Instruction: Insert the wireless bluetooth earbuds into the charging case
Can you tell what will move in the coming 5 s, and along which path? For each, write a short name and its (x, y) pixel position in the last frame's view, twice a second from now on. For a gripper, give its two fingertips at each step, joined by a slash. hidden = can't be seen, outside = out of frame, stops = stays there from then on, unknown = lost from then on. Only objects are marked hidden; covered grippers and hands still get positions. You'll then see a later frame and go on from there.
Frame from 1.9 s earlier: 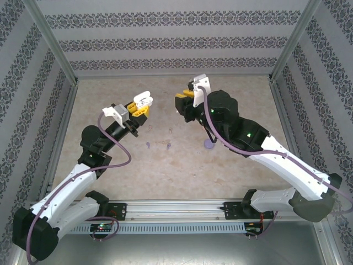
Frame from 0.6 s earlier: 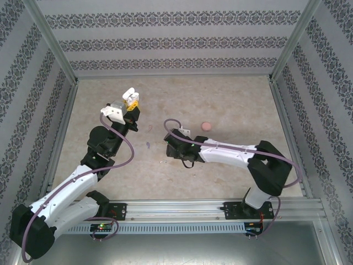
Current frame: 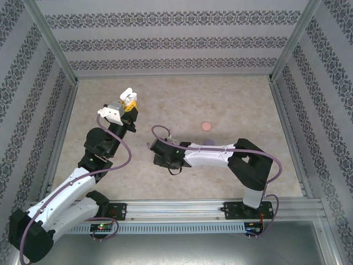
white earbud: hidden hidden (158, 159) hidden hidden hidden hidden hidden (193, 169) (193, 169) hidden
robot's right gripper: (159, 159)/(167, 162) (154, 158)/(163, 160) (154, 151)/(163, 154) (157, 155)/(164, 159) (159, 157)/(164, 160) (162, 159)/(165, 160) (184, 160)/(186, 160) (198, 165)/(200, 164) (192, 168)/(197, 165) (182, 161)/(192, 158) (188, 162)/(198, 165)

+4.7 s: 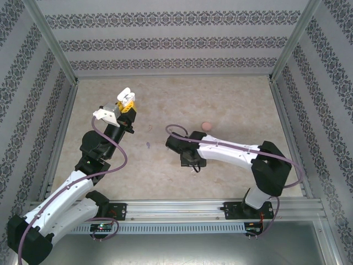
white charging case: (126, 97) (128, 97) (129, 97) (130, 98) (131, 98) (132, 98) (132, 98) (132, 98) (134, 100) (140, 105) (149, 108)
robot's left gripper: (128, 101)/(132, 102) (130, 101)/(134, 102) (131, 101)/(135, 103) (132, 102)/(136, 103) (133, 102)/(136, 103) (133, 102)/(137, 103) (134, 102)/(137, 103) (134, 102)/(137, 103) (135, 102)/(138, 103) (141, 108)/(144, 110) (153, 113)/(156, 116)
robot's right gripper: (188, 162)/(199, 162) (188, 163)/(197, 167) (189, 162)/(198, 166) (189, 163)/(197, 166) (189, 164)/(197, 167) (189, 165)/(197, 167) (190, 165)/(197, 168) (191, 166)/(197, 168) (193, 159)/(198, 160) (189, 122)/(195, 122) (179, 92)/(185, 90)

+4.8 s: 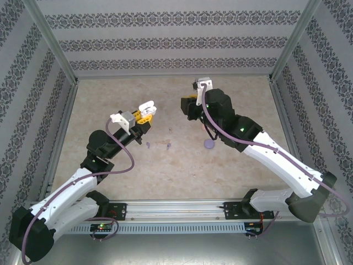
white charging case: (147, 109) (152, 107) (156, 105) (159, 104) (159, 104) (160, 104) (161, 105) (162, 105) (162, 104) (162, 104) (161, 101)
robot's left gripper: (148, 112)/(151, 115) (159, 110)/(161, 113) (160, 108)/(163, 111) (161, 107)/(163, 110) (161, 107)/(163, 110) (161, 107)/(164, 110) (162, 108)/(164, 111) (162, 108)/(165, 111) (162, 108)/(165, 111) (162, 106)/(165, 109) (162, 104)/(164, 107)
robot's right gripper: (183, 99)/(190, 98) (172, 90)/(178, 87) (166, 94)/(171, 91) (164, 97)/(169, 94) (163, 97)/(168, 94) (163, 100)/(167, 97) (163, 102)/(167, 98) (163, 105)/(168, 100) (162, 108)/(168, 102) (165, 117)/(176, 106) (184, 107)/(195, 101)

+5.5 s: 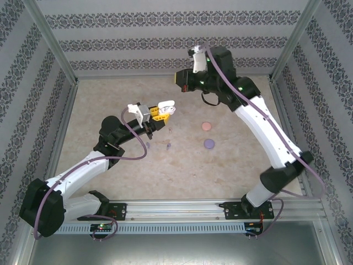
white charging case: (167, 108) (170, 114) (172, 115) (180, 112) (189, 111) stops
round purple charging case: (209, 144) (209, 144) (209, 144) (209, 144) (209, 144) (209, 144) (209, 144) (209, 144) (209, 144) (209, 144) (202, 130)
robot's left gripper: (167, 111)/(169, 114) (169, 114)/(171, 117) (171, 115)/(173, 118) (179, 107)/(181, 109) (189, 114)/(192, 113) (186, 115)/(192, 113) (174, 107)/(182, 104) (154, 100)/(165, 99) (139, 109)/(154, 107) (133, 112)/(151, 108) (144, 120)/(159, 116)
robot's right gripper: (176, 77)/(176, 77) (167, 99)/(167, 99) (185, 109)/(186, 109) (209, 119)/(214, 121) (210, 120)/(218, 122) (209, 123)/(220, 126) (209, 127)/(224, 131) (204, 140)/(218, 140) (204, 143)/(216, 143) (204, 144)/(212, 144) (197, 129)/(206, 132)

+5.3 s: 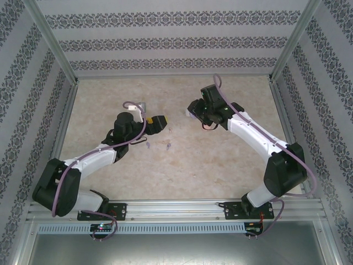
round purple charging case: (194, 113) (182, 113) (179, 111) (177, 110) (176, 110) (176, 111) (176, 111) (175, 110) (178, 112) stops
robot's left gripper: (154, 119)/(166, 118) (168, 120)/(174, 121) (174, 117)/(179, 118) (175, 115)/(179, 115) (176, 114)/(179, 114) (176, 113)/(179, 113) (176, 113)/(178, 114) (175, 111)/(176, 112) (178, 116)/(179, 117) stops
robot's right gripper: (191, 110)/(198, 116) (180, 107)/(185, 115) (176, 108)/(181, 115) (176, 107)/(180, 114) (175, 107)/(179, 115) (174, 107)/(179, 115) (178, 101)/(185, 112) (197, 108)/(206, 112) (184, 118)/(192, 117) (180, 112)/(187, 112) (191, 113)/(198, 114)

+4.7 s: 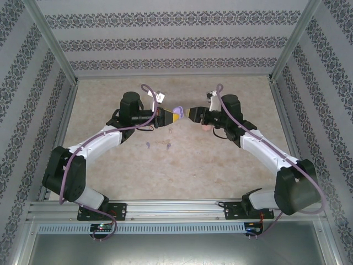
robot's left gripper: (177, 116)/(178, 116) (177, 115)/(178, 116) (177, 115)/(178, 116) (177, 115)/(178, 116) (177, 115)/(178, 116) (177, 115)/(178, 116) (177, 114)/(178, 115) (168, 108)/(175, 113) (171, 115)/(176, 121) (174, 119)/(177, 123) (175, 121)/(177, 124)
robot's right gripper: (188, 112)/(194, 113) (188, 113)/(193, 114) (182, 114)/(187, 114) (180, 112)/(184, 112) (181, 114)/(184, 114) (181, 113)/(183, 114) (181, 113)/(181, 113) (188, 114)/(189, 114) (190, 116)/(190, 116) (183, 119)/(183, 119) (180, 119)/(181, 119)

